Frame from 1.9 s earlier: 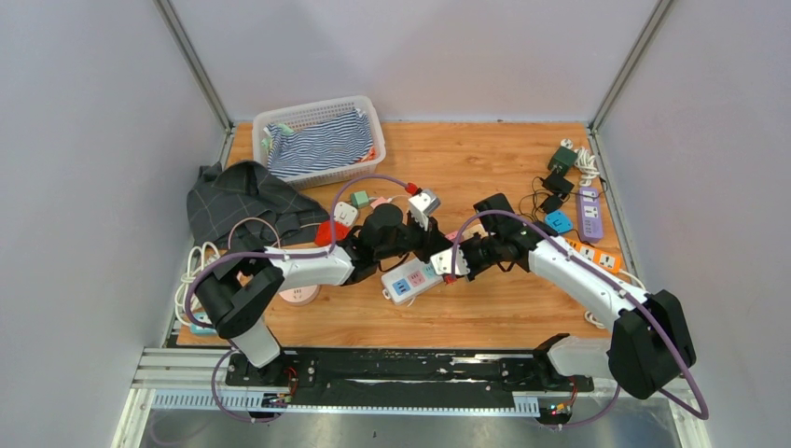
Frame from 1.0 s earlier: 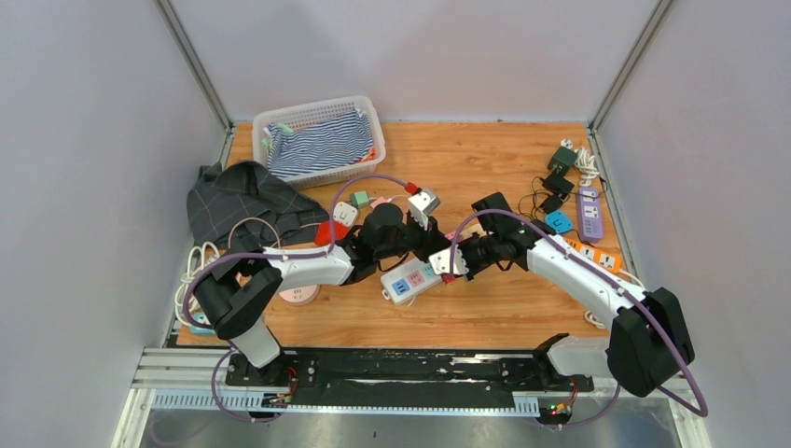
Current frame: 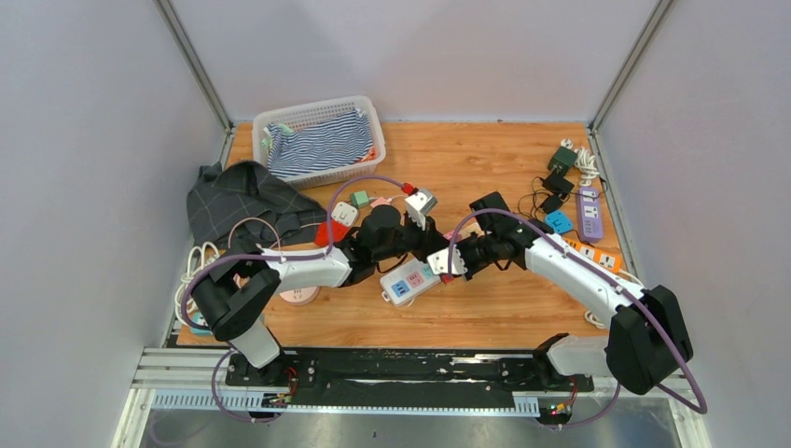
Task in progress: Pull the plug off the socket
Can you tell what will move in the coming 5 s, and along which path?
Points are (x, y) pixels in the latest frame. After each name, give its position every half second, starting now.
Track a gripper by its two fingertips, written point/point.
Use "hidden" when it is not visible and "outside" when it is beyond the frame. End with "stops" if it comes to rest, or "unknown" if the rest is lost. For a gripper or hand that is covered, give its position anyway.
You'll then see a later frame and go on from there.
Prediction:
flat pink plug: (447, 241) (444, 241) (444, 241) (441, 245) (402, 251) (372, 244) (369, 236) (370, 231) (375, 237) hidden hidden
robot's left gripper: (451, 242)/(453, 244) (448, 244)/(450, 246) (451, 240)/(453, 242) (441, 243)/(443, 245) (399, 248)/(401, 250) (368, 241)/(371, 241) (369, 226)/(372, 225) (363, 226)/(367, 224) (357, 220)/(369, 214) (375, 228)/(388, 230) (393, 236)/(406, 249)
robot's right gripper: (452, 265)/(451, 261) (452, 264)/(450, 261) (454, 269)/(449, 259) (461, 290)/(451, 266) (468, 300)/(456, 276) (475, 300)/(465, 273) stops

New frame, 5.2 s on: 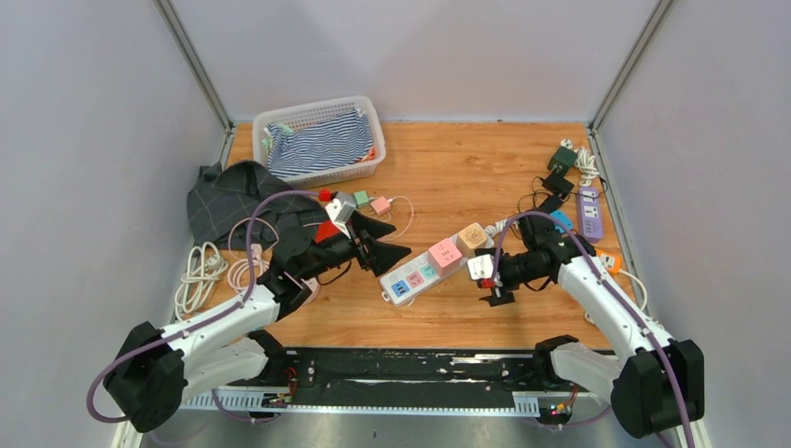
white power strip: (436, 266) (436, 266) (436, 266) (436, 266) (436, 266) (438, 267) (440, 268) (444, 271) (449, 274) stops
pink cube adapter: (445, 256) (445, 256) (446, 256) (447, 255) (447, 255) (449, 256) (450, 256) hidden (464, 259) stops
robot's left gripper: (396, 228)/(411, 248) (408, 234)/(422, 251) (420, 238)/(440, 252) (428, 245)/(451, 263) (433, 245)/(457, 264) (436, 244)/(461, 262) (441, 247)/(458, 259) (447, 250)/(463, 264) (456, 254)/(470, 270) stops
robot's right gripper: (479, 298)/(471, 269) (480, 296)/(473, 267) (480, 296)/(473, 267) (480, 296)/(473, 267) (486, 281)/(484, 254) (490, 263)/(497, 240) (493, 256)/(503, 236) (485, 254)/(500, 234) (475, 247)/(491, 229) stops

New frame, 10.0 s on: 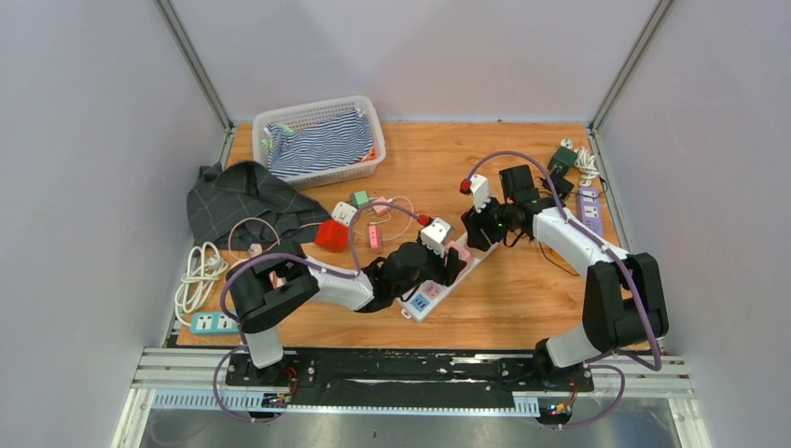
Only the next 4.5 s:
pink cube adapter: (459, 256) (459, 260) (462, 265) (456, 259) (458, 263) (455, 261) (455, 262) (437, 267) (410, 267) (392, 265)
robot's left gripper: (449, 251)/(466, 263) (452, 257)/(470, 272) (447, 258)/(464, 273) (444, 256)/(461, 269) (442, 257)/(460, 272) (443, 259)/(460, 274) (443, 250)/(460, 265) (433, 258)/(449, 276) (399, 260)/(416, 276) (382, 257)/(399, 267)

